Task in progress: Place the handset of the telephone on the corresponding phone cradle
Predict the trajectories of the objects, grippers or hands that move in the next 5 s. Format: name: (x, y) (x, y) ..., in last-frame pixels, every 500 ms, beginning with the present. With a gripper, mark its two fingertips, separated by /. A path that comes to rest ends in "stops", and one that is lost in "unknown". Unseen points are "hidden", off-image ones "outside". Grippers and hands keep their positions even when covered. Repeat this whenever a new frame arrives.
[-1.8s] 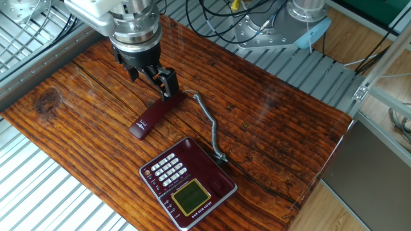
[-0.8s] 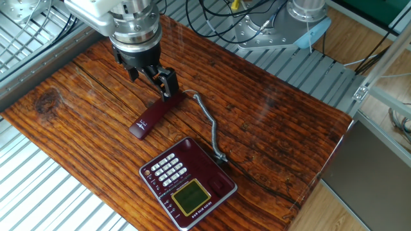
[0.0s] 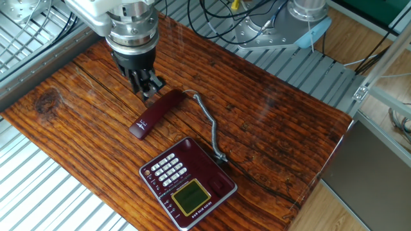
gripper: (142, 93)/(141, 92) (139, 94)/(139, 93) (141, 96)/(140, 95) (142, 97)/(142, 97) (147, 101)/(147, 101) (151, 105)/(150, 104) (151, 107)/(151, 107) (150, 100)/(150, 100) (170, 83)/(169, 83) (177, 74)/(176, 74) (174, 75)/(173, 75)

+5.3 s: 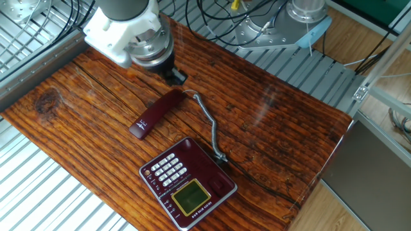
gripper: (172, 81)/(171, 80) (153, 102)/(151, 101) (140, 116)/(138, 114) (149, 124)/(134, 114) (156, 122)/(131, 108) (156, 126)/(132, 109) (157, 127)/(134, 109) (156, 129)/(135, 112) (158, 129)/(140, 114) (157, 127)/(141, 113) (155, 127)/(141, 113)

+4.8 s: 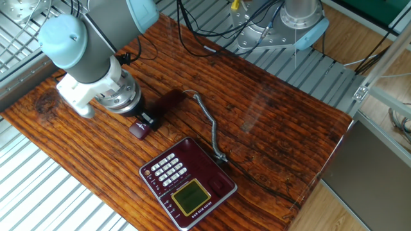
maroon telephone handset: (157, 114) (157, 114) (157, 114) (158, 113) (159, 112) (160, 116) (178, 126) (200, 131) (209, 131) (206, 125) (205, 126)
gripper: (156, 127)/(141, 113) (155, 127)/(140, 114) (154, 127)/(141, 116) (153, 126)/(144, 118) (150, 120)/(150, 120) (151, 123)/(150, 123) (169, 134)/(168, 134) (197, 147)/(197, 147) (218, 143)/(217, 143) (215, 135)/(215, 136) (211, 125)/(210, 125)

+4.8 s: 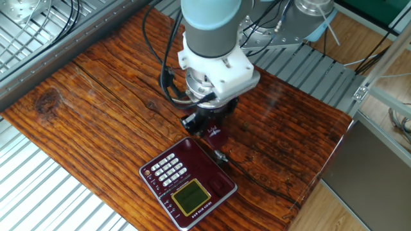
maroon telephone handset: (204, 121) (206, 132) (208, 143) (207, 153) (204, 161) (203, 164) stops
gripper: (212, 127)/(211, 128) (207, 121)/(207, 122) (216, 142)/(215, 143) (220, 163)/(220, 163) (213, 166)/(212, 166) (213, 170)/(212, 170) (214, 169)/(214, 170) stops

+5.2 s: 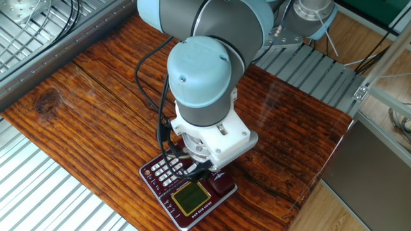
gripper: (217, 170)/(216, 170) (216, 169)/(215, 170) (215, 170)/(215, 170) (215, 171)/(214, 171) (215, 171)/(214, 172) (215, 171)/(215, 172) (217, 171)/(215, 172) (218, 171)/(215, 173) (219, 170)/(213, 174) (220, 169)/(211, 176) (222, 167)/(209, 178)

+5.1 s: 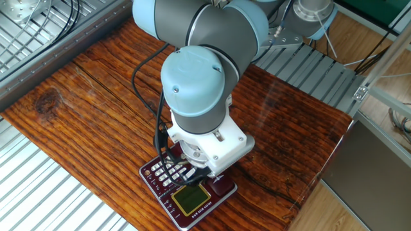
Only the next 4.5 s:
gripper: (223, 167)/(208, 178) (224, 166)/(206, 180) (226, 166)/(205, 182) (229, 164)/(203, 185) (229, 163)/(201, 185) (223, 160)/(199, 177) (209, 154)/(209, 154) (195, 141)/(194, 141) (194, 145)/(194, 145) (167, 138)/(166, 137)

